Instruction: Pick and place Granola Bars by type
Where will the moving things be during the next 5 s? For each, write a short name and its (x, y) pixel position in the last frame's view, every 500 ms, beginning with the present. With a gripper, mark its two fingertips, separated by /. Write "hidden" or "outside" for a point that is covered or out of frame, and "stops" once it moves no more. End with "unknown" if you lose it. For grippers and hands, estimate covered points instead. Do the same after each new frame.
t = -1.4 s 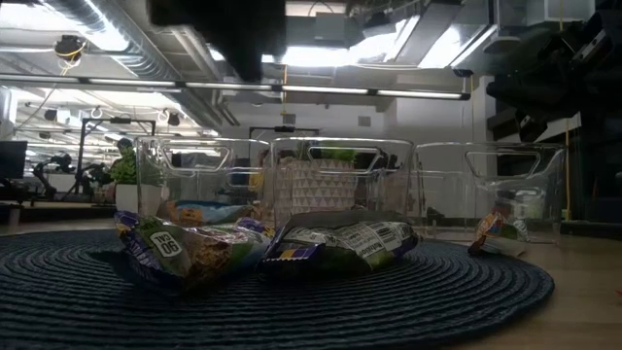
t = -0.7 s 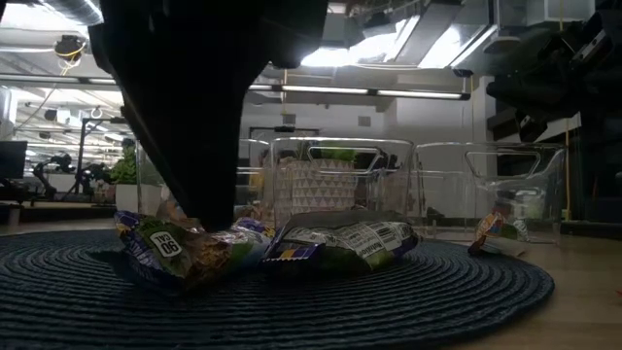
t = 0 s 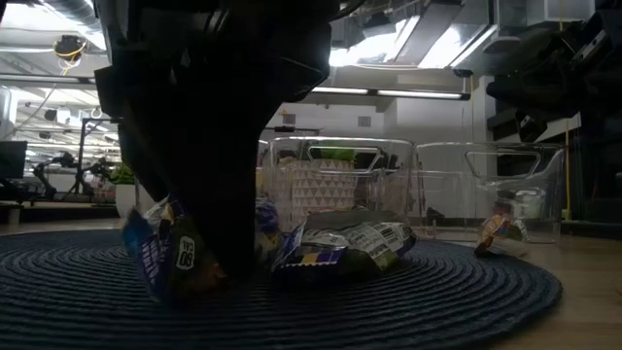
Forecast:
round blue placemat: (245, 291) (250, 292) (255, 293) stops
robot's left gripper: (207, 268)/(227, 274) (208, 160)/(209, 159) outside (290, 3)/(291, 1) (308, 31)/(308, 30) (331, 10)/(332, 9) outside outside outside outside outside
robot's right gripper: (493, 84)/(492, 86) (493, 84)/(492, 86) (494, 83)/(493, 85) (493, 77)/(492, 79) (500, 1)/(499, 3) outside outside outside outside outside outside

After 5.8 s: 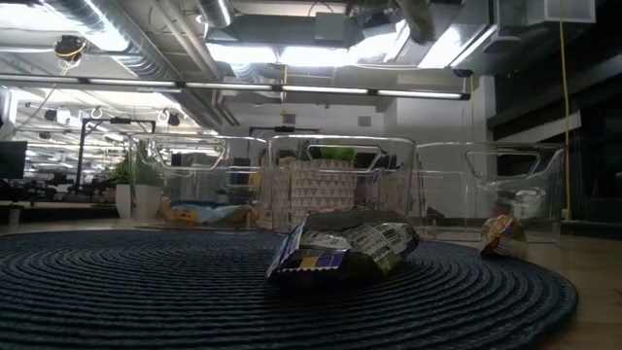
purple and green granola bar: (416, 14) (449, 117) (461, 172) (458, 194) (455, 216) (454, 225) stops
robot's left gripper: outside outside outside outside (289, 3)/outside (260, 20)/(271, 15) (260, 21)/(270, 18) (256, 15)/(266, 11) outside outside outside
robot's right gripper: outside (422, 87)/(422, 90) (437, 171)/(438, 172) (438, 194)/(440, 196) (427, 169)/(436, 178) (447, 111)/(454, 122) (511, 28)/(509, 58) outside/(620, 93) outside outside outside

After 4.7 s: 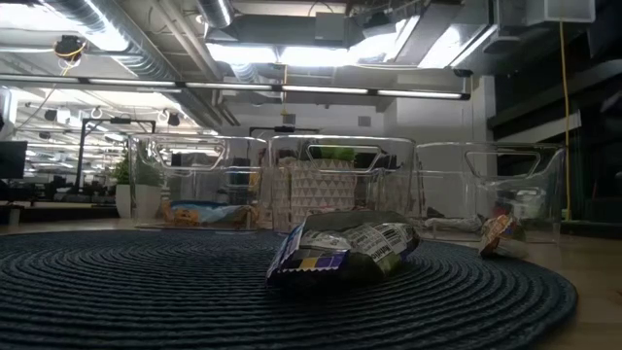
blue granola bar: hidden hidden hidden hidden hidden hidden hidden hidden hidden (348, 64) (343, 112)
robot's right gripper: outside outside outside outside outside outside outside outside outside (354, 23)/(352, 25) (337, 118)/(336, 120)

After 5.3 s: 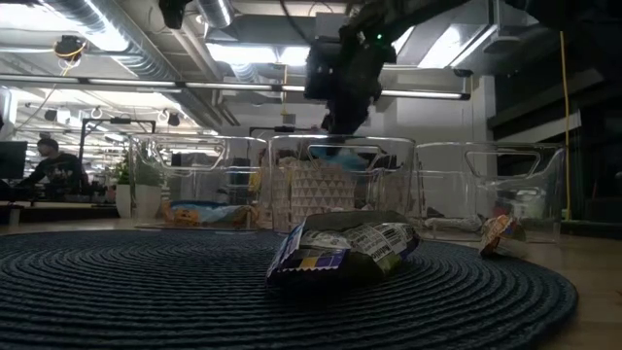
orange granola bar: (502, 238) (502, 238) (502, 238) (502, 238) (502, 238) (502, 238) (502, 238) (501, 237) (497, 236) (480, 171) (416, 48)
robot's right gripper: (333, 153)/(332, 154) (331, 184)/(330, 185) (332, 164)/(332, 166) (373, 120)/(368, 125) (439, 75)/(424, 83) (510, 110)/(480, 115) (534, 160)/(462, 165) (540, 246)/(473, 237) (524, 250)/(500, 247) (517, 194)/(505, 195) (434, 59)/(427, 62)

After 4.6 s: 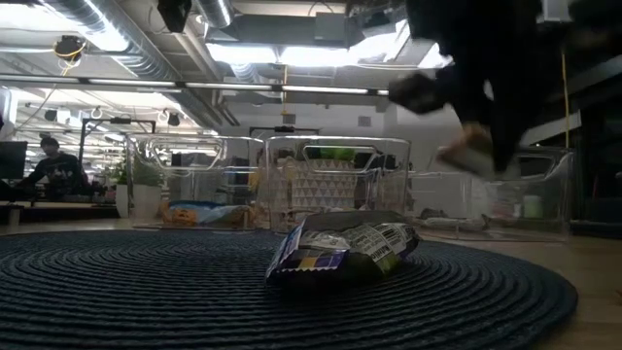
orange granola bar: (476, 156) (400, 21) hidden hidden hidden hidden hidden hidden hidden hidden hidden
robot's right gripper: (504, 168)/(494, 169) (408, 29)/(403, 32) outside outside outside outside outside outside outside outside outside

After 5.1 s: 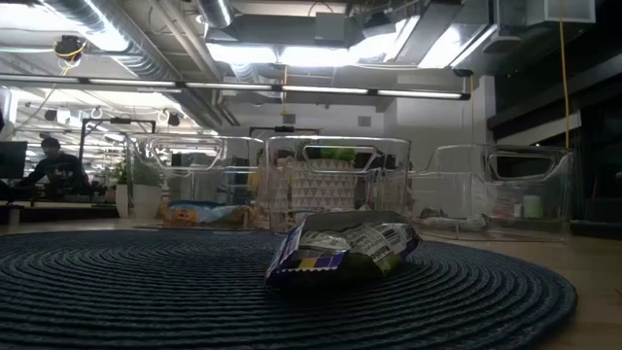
orange granola bar: hidden hidden (231, 35) (236, 86) (230, 121) (225, 164) (220, 191) (216, 209) stops
robot's left gripper: outside outside (238, 59)/(238, 58) (235, 108)/(235, 108) (227, 142)/(228, 142) (221, 184)/(221, 184) (217, 201)/(220, 201) (221, 179)/(227, 180) (246, 91)/(254, 83) (245, 39)/(253, 28) (241, 40)/(250, 30)

